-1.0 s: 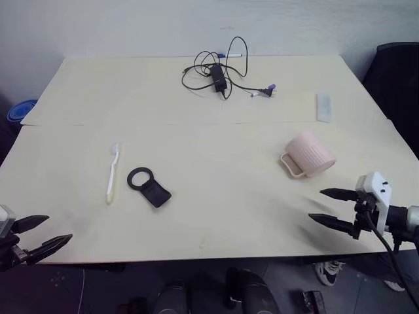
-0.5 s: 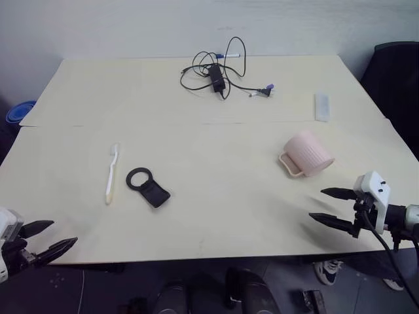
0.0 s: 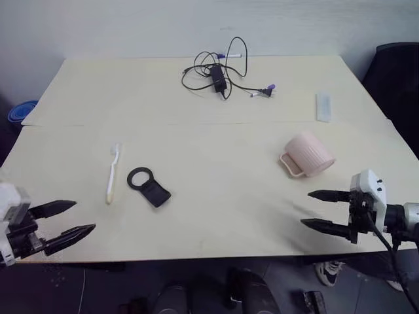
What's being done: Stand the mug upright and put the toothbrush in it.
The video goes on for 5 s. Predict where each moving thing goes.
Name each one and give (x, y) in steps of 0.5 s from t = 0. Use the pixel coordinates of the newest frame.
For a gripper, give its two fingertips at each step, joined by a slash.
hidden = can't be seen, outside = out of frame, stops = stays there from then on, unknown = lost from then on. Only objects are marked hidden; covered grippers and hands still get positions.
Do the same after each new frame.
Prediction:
black ring-shaped plastic bracket: (149, 187) (149, 187) (151, 186) (133, 182) (31, 175) (24, 198) (22, 201) (16, 204) (15, 205) stops
pink mug: (308, 154) (308, 154) (308, 154) (308, 154) (304, 151) (302, 151) (299, 150) (302, 145) (293, 144) (260, 141) (187, 137)
white toothbrush: (113, 173) (113, 173) (113, 173) (112, 174) (108, 175) (106, 176) (105, 176) (101, 178) stops
left gripper: (77, 202)/(96, 225) (149, 199)/(157, 228) (165, 195)/(172, 212) (148, 185)/(154, 192) (47, 169)/(54, 173) (32, 174)/(52, 175) (111, 171)/(124, 201) (166, 174)/(169, 210) (188, 174)/(187, 211) (174, 168)/(178, 202) (142, 154)/(156, 183)
right gripper: (307, 194)/(300, 220) (271, 188)/(268, 224) (262, 183)/(259, 220) (258, 181)/(255, 218) (249, 179)/(247, 215) (246, 173)/(247, 209) (276, 156)/(256, 175) (281, 152)/(260, 168) (275, 152)/(262, 163) (244, 151)/(235, 159) (177, 147)/(164, 154)

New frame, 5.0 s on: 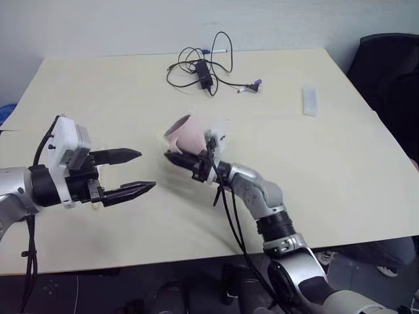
black ring-shaped plastic bracket: (13, 206) (10, 209) (11, 207) (11, 207) (14, 205) (15, 204) (22, 201) (26, 197) (27, 195) (23, 198) (22, 199)
pink mug: (187, 137) (219, 149) (208, 158) (204, 160) (206, 160) (208, 160) (212, 159) (218, 158) (221, 157) (217, 157) (216, 157)
white toothbrush: (100, 179) (96, 181) (98, 180) (98, 180) (99, 179) (100, 177) (107, 173) (125, 139) (163, 62) (220, 81) (227, 108)
left gripper: (142, 154)/(156, 183) (156, 156)/(168, 186) (161, 158)/(172, 188) (160, 159)/(171, 189) (153, 162)/(165, 190) (119, 158)/(124, 165) (118, 155)/(121, 159) (129, 118)/(130, 122) (163, 28)/(165, 32) (226, 58)/(229, 62) (228, 82)/(240, 93)
right gripper: (177, 147)/(164, 154) (193, 159)/(181, 171) (191, 175)/(179, 190) (187, 177)/(181, 187) (211, 178)/(202, 197) (246, 151)/(241, 187) (251, 125)/(244, 165) (263, 119)/(251, 156) (293, 123)/(275, 153) (308, 127)/(285, 153) (309, 125)/(287, 150)

